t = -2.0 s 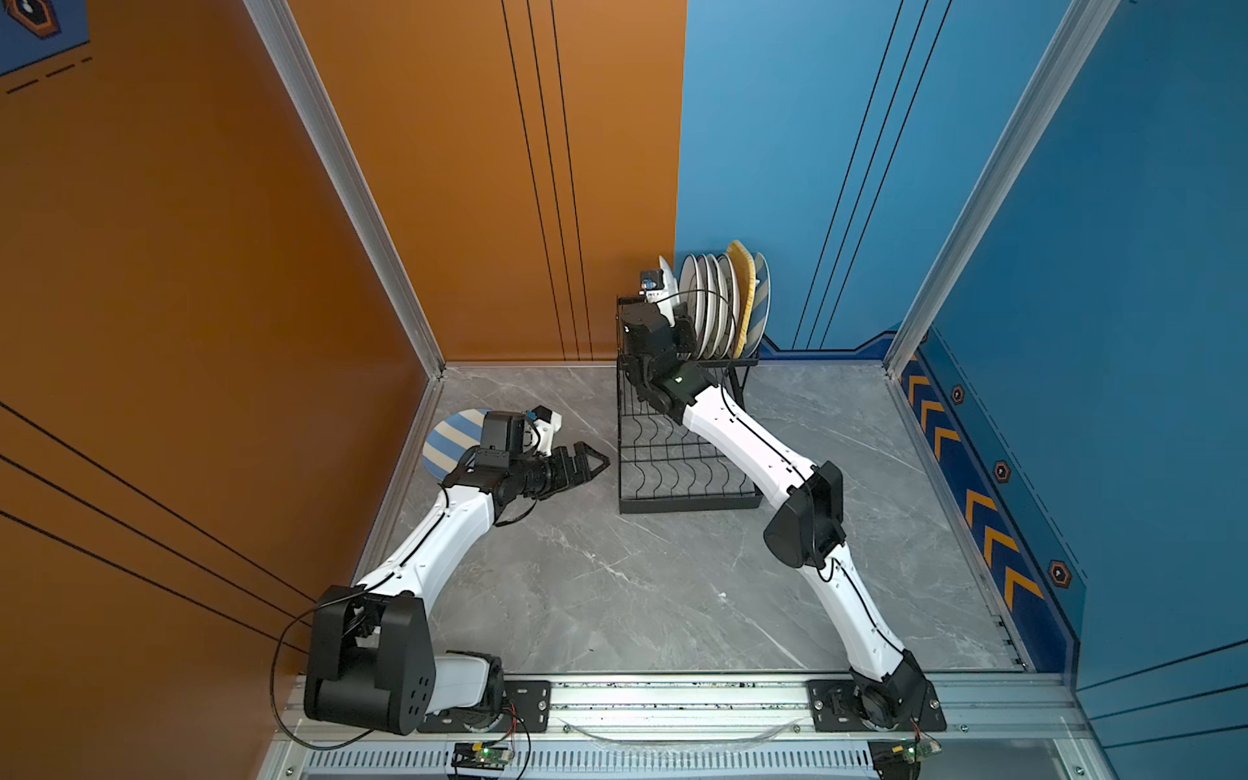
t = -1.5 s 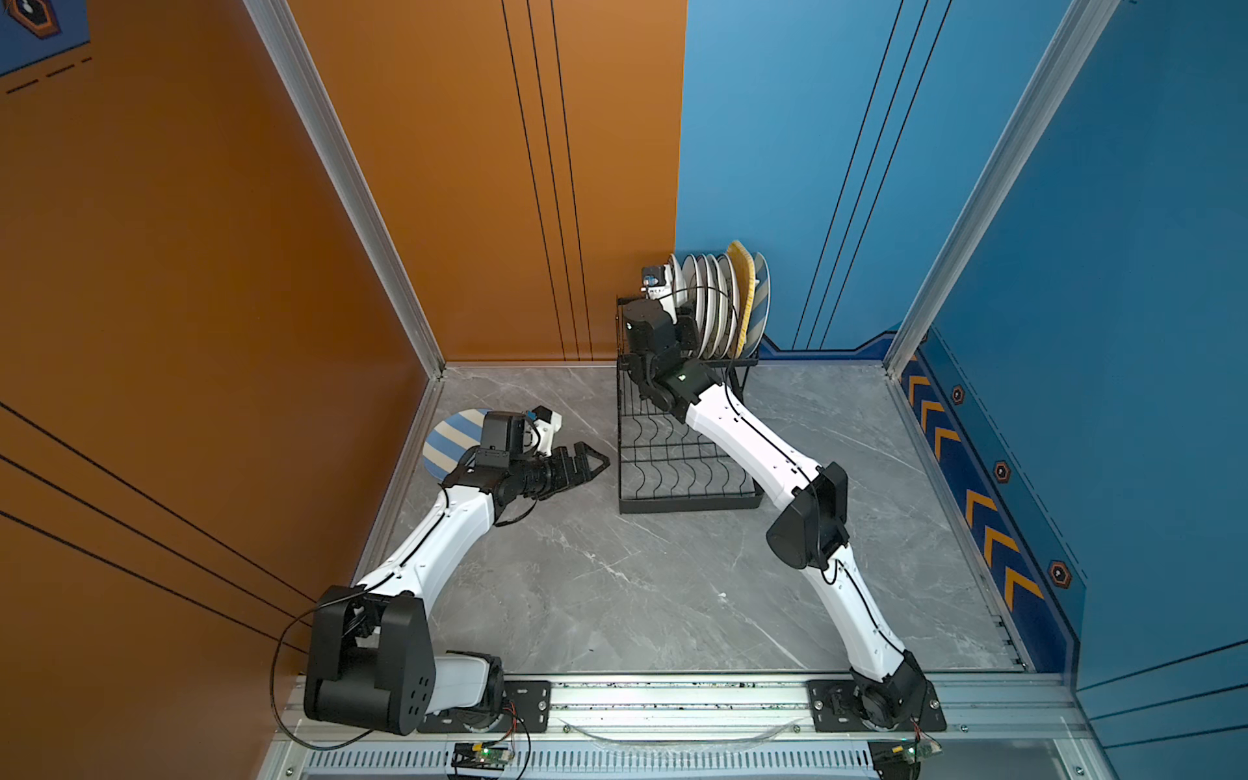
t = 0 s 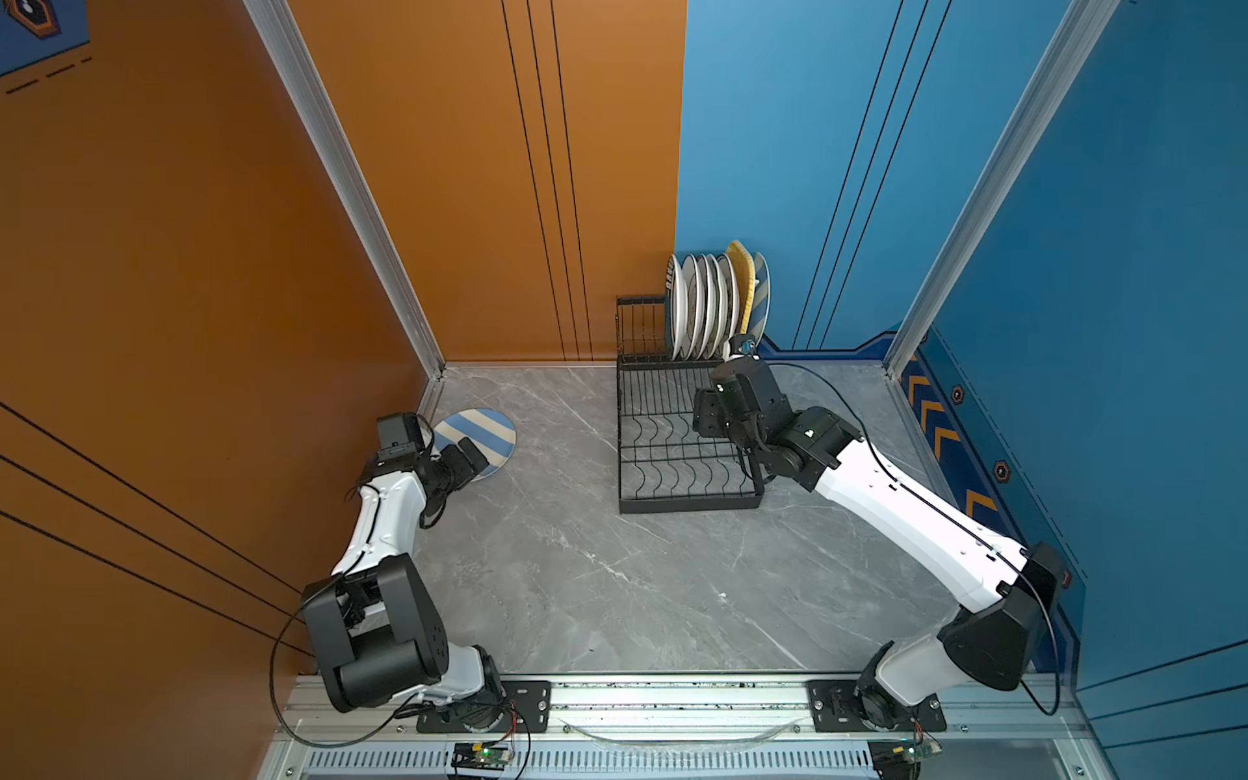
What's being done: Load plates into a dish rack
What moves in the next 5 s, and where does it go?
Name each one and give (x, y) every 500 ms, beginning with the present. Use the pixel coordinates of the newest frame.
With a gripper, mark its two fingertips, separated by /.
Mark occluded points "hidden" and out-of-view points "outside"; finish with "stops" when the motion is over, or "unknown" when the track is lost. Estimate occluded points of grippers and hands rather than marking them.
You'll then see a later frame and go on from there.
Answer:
blue and cream striped plate: (470, 445) (470, 445) (470, 445) (470, 445) (470, 445) (468, 445) (462, 448) (463, 447) (469, 445) (474, 443) (495, 435)
robot's left gripper: (447, 491)/(484, 458) (410, 462)/(446, 432) (413, 458)/(448, 431) (421, 457)/(456, 431) (435, 450)/(471, 428) (419, 456)/(456, 433) (413, 457)/(451, 433) (405, 460)/(444, 436) (412, 466)/(451, 442) (430, 458)/(469, 436) (449, 439)/(486, 421)
robot's right gripper: (696, 398)/(734, 399) (726, 408)/(765, 415) (724, 409)/(763, 416) (725, 407)/(766, 414) (729, 404)/(770, 413) (729, 404)/(772, 413) (727, 401)/(771, 411) (726, 402)/(771, 412) (731, 398)/(776, 408) stops

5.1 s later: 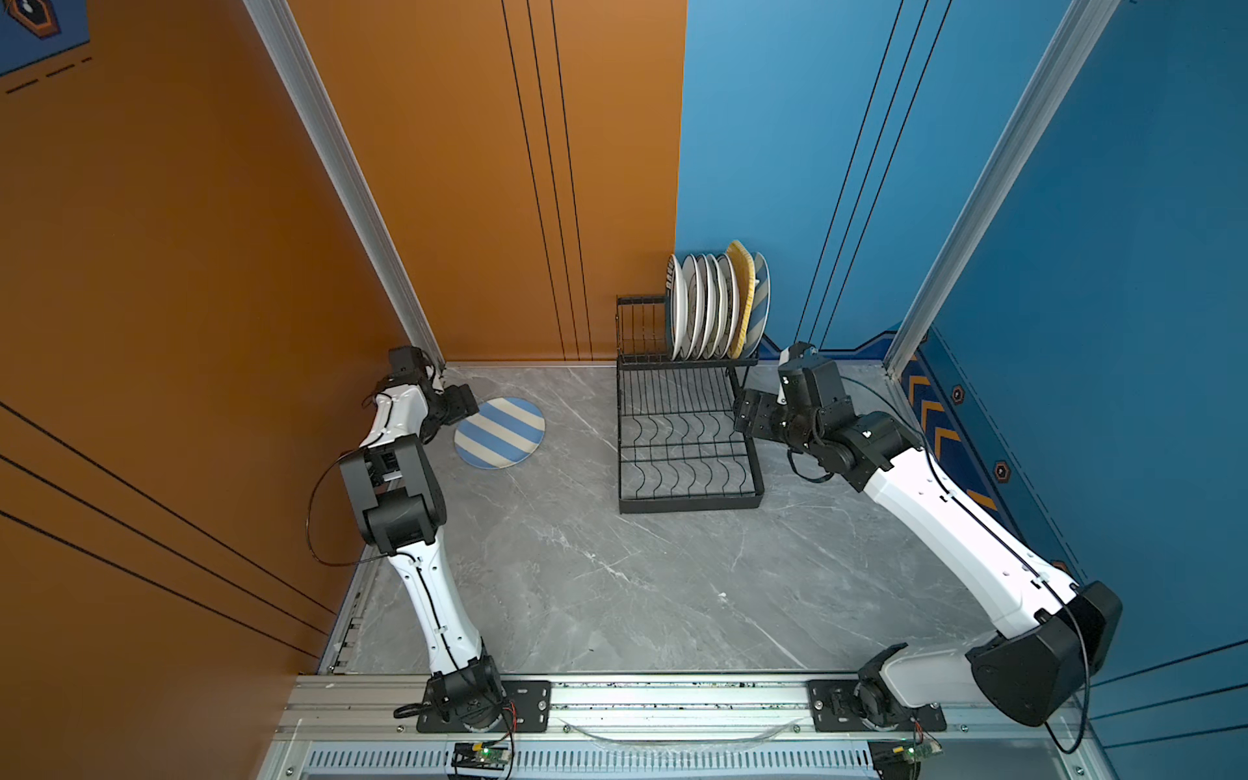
blue and cream striped plate: (499, 433) (499, 433) (499, 433) (504, 448) (514, 488) (529, 543) (532, 579) (532, 579) (532, 579) (557, 579) (590, 580)
robot's left gripper: (440, 424)/(476, 407) (451, 406)/(478, 390) (472, 406)/(498, 390) (491, 409)/(516, 394) (511, 442)/(538, 428) (531, 492)/(559, 478) (540, 520)/(577, 500) (477, 533)/(514, 500) (467, 562)/(507, 528) (500, 568)/(542, 540) (545, 570)/(590, 552)
robot's right gripper: (735, 405)/(781, 415) (746, 407)/(793, 419) (754, 408)/(802, 421) (764, 403)/(811, 418) (765, 412)/(813, 427) (757, 420)/(805, 434) (746, 435)/(794, 448) (736, 461)/(786, 473) (740, 459)/(789, 472) (742, 464)/(790, 477) (741, 472)/(788, 484)

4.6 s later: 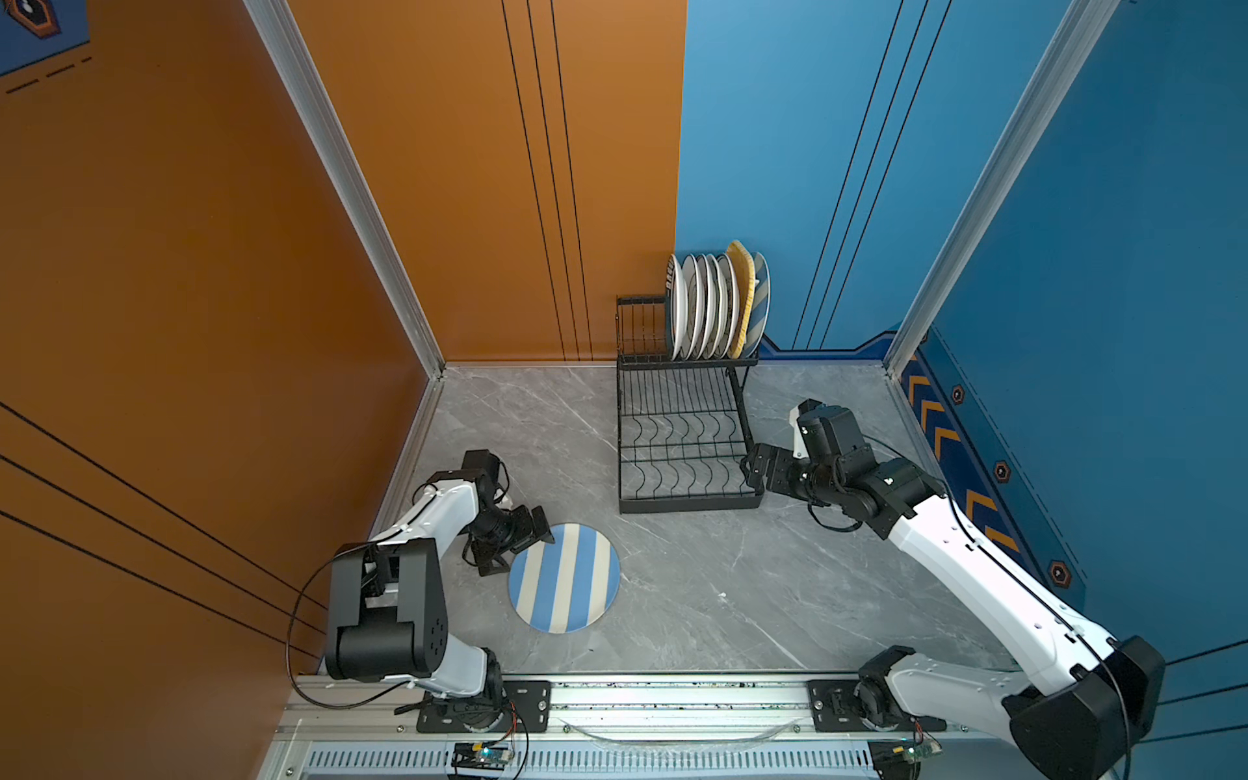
blue and cream striped plate: (564, 579) (597, 580) (630, 581) (630, 581) (630, 581) (640, 581) (643, 581) (651, 580) (652, 579) (662, 570) (672, 489)
robot's left gripper: (511, 568)/(553, 542) (555, 571)/(600, 554) (567, 570)/(612, 554) (563, 582)/(604, 567) (577, 584)/(613, 572) (589, 586)/(621, 575) (592, 587)/(623, 576) (603, 592)/(631, 581) (602, 592)/(633, 580) (591, 576)/(628, 557) (576, 540)/(611, 518)
robot's right gripper: (742, 464)/(790, 477) (740, 477)/(787, 489) (708, 517)/(752, 523) (682, 548)/(724, 548) (676, 567)/(712, 569) (666, 575)/(695, 577) (665, 573)/(693, 578) (662, 569)/(685, 576) (672, 576)/(682, 579) (678, 567)/(681, 568) (707, 491)/(710, 491)

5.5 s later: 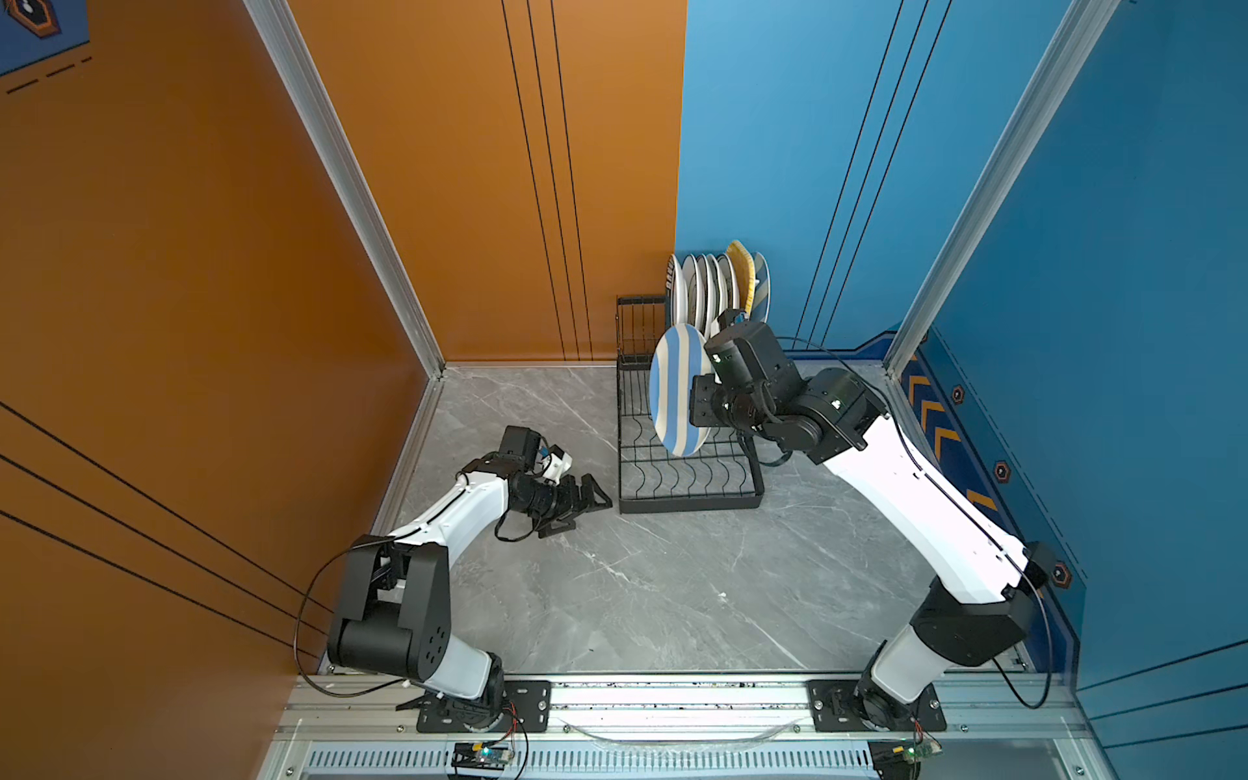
blue and cream striped plate: (681, 390) (669, 357) (658, 323) (651, 297) (656, 301) stops
robot's left gripper: (576, 524)/(611, 504) (575, 524)/(610, 504) (575, 523)/(609, 505) (574, 524)/(609, 506) (574, 525)/(609, 507) (574, 525)/(609, 507) (574, 526)/(608, 507) (571, 524)/(607, 505) (560, 502)/(596, 486) (520, 473)/(562, 463) (492, 469)/(537, 461)
robot's right gripper: (698, 393)/(702, 393) (673, 337)/(677, 337) (654, 315)/(658, 314) (657, 309)/(661, 308) (663, 313)/(667, 312) (666, 315)/(670, 315) (657, 316)/(672, 315) (647, 311)/(677, 309) (712, 361)/(759, 360) (789, 424)/(843, 432) (828, 466)/(878, 477)

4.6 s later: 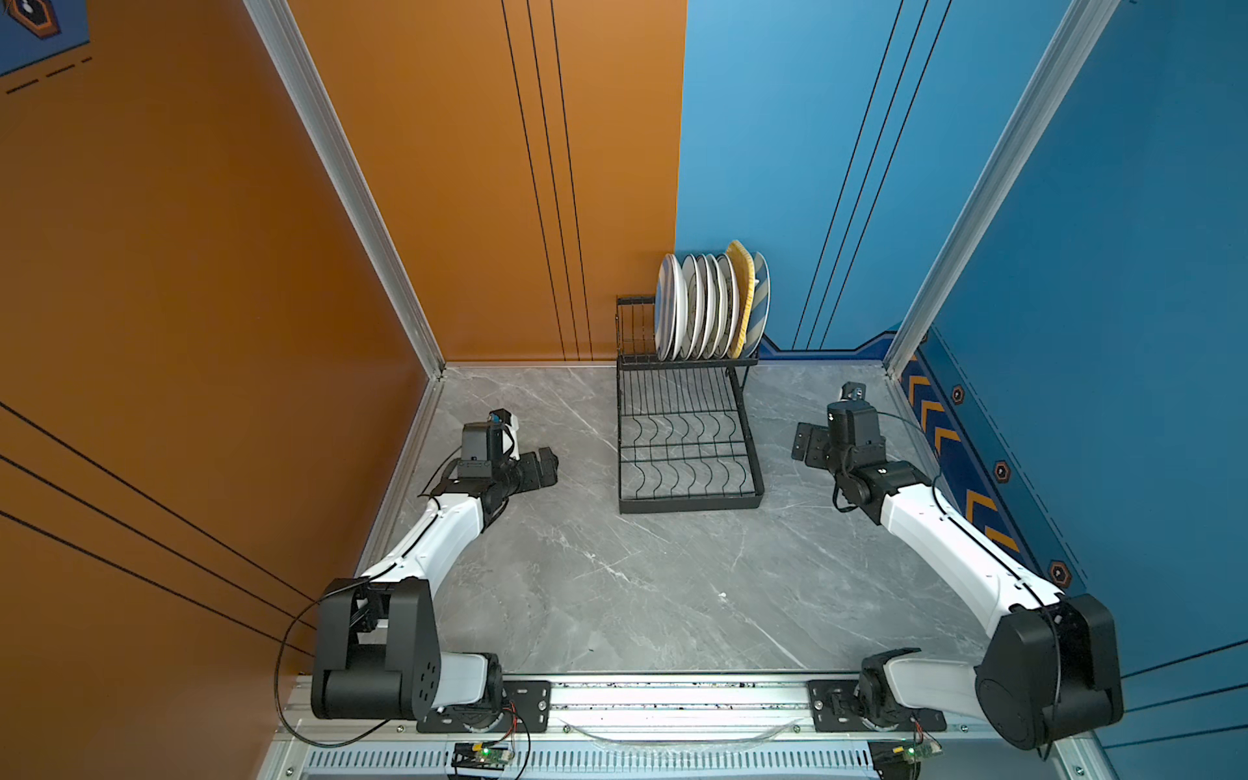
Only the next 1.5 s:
robot's left gripper: (513, 470)/(556, 461) (488, 466)/(535, 460) (477, 473)/(525, 467) (477, 472)/(524, 466)
robot's right gripper: (803, 432)/(855, 441) (824, 472)/(874, 482) (810, 469)/(858, 475) (809, 464)/(858, 470)

